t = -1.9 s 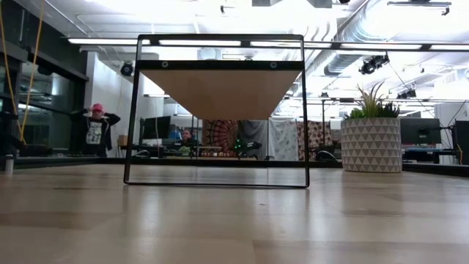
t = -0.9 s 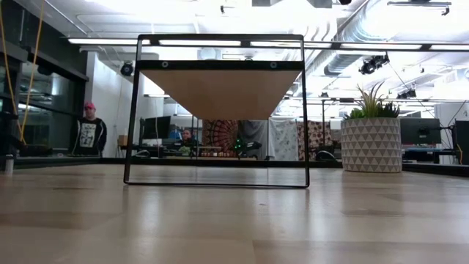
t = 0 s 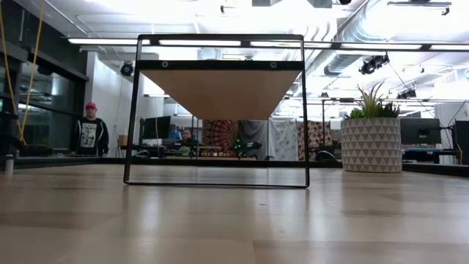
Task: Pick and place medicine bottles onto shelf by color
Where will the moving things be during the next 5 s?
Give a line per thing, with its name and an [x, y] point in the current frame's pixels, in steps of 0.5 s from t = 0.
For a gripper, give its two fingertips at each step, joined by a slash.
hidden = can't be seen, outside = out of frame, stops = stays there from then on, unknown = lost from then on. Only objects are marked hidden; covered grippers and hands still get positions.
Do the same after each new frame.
green medicine bottle: hidden hidden hidden hidden hidden [194, 46] [212, 58] [223, 63] stops
robot's left gripper: outside outside outside outside [176, 7]/outside [199, 42]/[200, 30] [216, 47]/[216, 37] [224, 46]/[227, 36] outside outside outside

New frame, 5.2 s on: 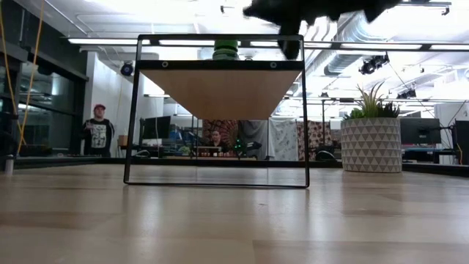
robot's right gripper: [247, 11]/[247, 11] [234, 56]/[234, 56] [231, 67]/[231, 67] [244, 71]/[244, 71] outside outside outside outside outside outside outside

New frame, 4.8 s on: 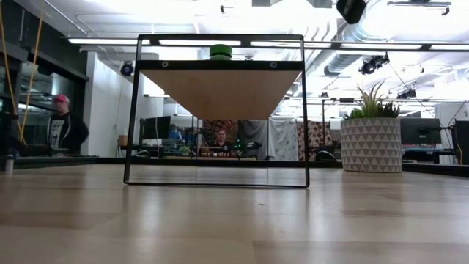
small white medicine bottle: hidden hidden hidden hidden hidden hidden hidden [175, 33] [184, 50] [193, 67] [193, 68]
robot's left gripper: outside outside outside outside outside outside outside [190, 45]/[189, 39] [197, 67]/[193, 64] [197, 69]/[192, 65] [201, 59]/[195, 49]

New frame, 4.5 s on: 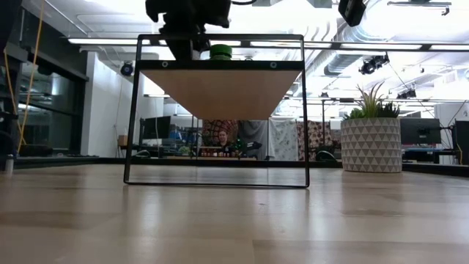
robot's left gripper: [197, 69]/[192, 65] [201, 59]/[195, 49] outside outside outside outside outside outside outside outside outside
robot's right gripper: outside outside outside outside outside outside outside outside outside/[354, 12] outside outside

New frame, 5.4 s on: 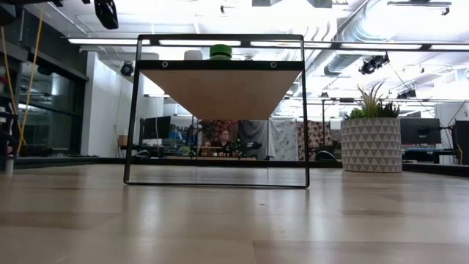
white bottle with blue label: hidden hidden hidden hidden hidden hidden hidden hidden [419, 2] hidden [269, 35]
robot's right gripper: outside outside outside outside outside outside outside outside outside outside [265, 27]/[276, 37]

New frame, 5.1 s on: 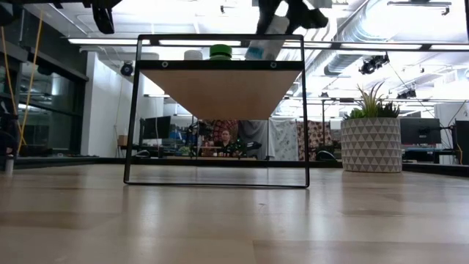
white bottle with blue label: [267, 43] [265, 62] hidden hidden hidden hidden hidden hidden hidden hidden [281, 25]
robot's right gripper: [263, 37]/[275, 46] [258, 54]/[275, 62] [254, 58]/[271, 66] [271, 42]/[283, 51] [293, 49]/[288, 54] [290, 71]/[281, 73] [298, 72]/[281, 74] [296, 71]/[275, 72] [284, 88]/[261, 87] [282, 87]/[266, 87] [297, 59]/[291, 64]

